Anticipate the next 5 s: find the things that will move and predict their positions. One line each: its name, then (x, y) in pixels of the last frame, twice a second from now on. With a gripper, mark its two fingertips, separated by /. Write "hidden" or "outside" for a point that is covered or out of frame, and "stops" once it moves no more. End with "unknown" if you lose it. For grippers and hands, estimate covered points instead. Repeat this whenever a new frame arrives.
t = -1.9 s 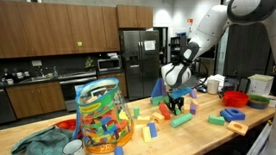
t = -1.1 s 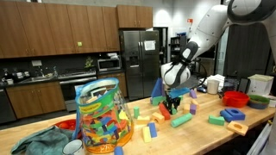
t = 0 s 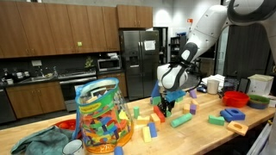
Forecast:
long red block: (159, 114) (156, 115) (153, 117) stops
orange arch block: (155, 119) (153, 121) (151, 122) stops
gripper: (170, 114)/(166, 116) (164, 117)/(161, 120) (167, 112)/(162, 114) (168, 111)/(164, 113) (171, 112)/(166, 113) (175, 110)/(170, 112) (173, 110)/(169, 112) (172, 110)/(167, 112) (172, 110)/(167, 113) (170, 110)/(166, 112) (168, 110)/(164, 112)

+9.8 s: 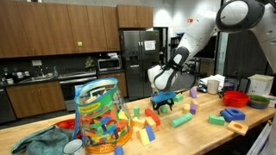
gripper: (171, 110)/(160, 114) (173, 111)/(161, 114) (172, 113)/(162, 115) (172, 113)/(163, 115) (167, 115)/(166, 116) (166, 116)/(166, 116) (164, 115)/(164, 115) (160, 113)/(160, 113) (164, 112)/(164, 112) (167, 113)/(167, 113) (171, 113)/(171, 113)

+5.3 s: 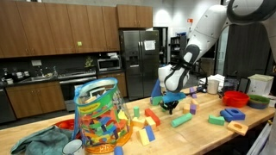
gripper: (171, 114)/(171, 114) (171, 114)/(171, 114) (170, 116)/(170, 116) (163, 115)/(163, 115) (162, 114)/(162, 114) (160, 112)/(160, 112) (161, 109)/(161, 109) (160, 107)/(160, 107) (161, 108)/(161, 108) (164, 107)/(164, 107) (166, 107)/(166, 107)

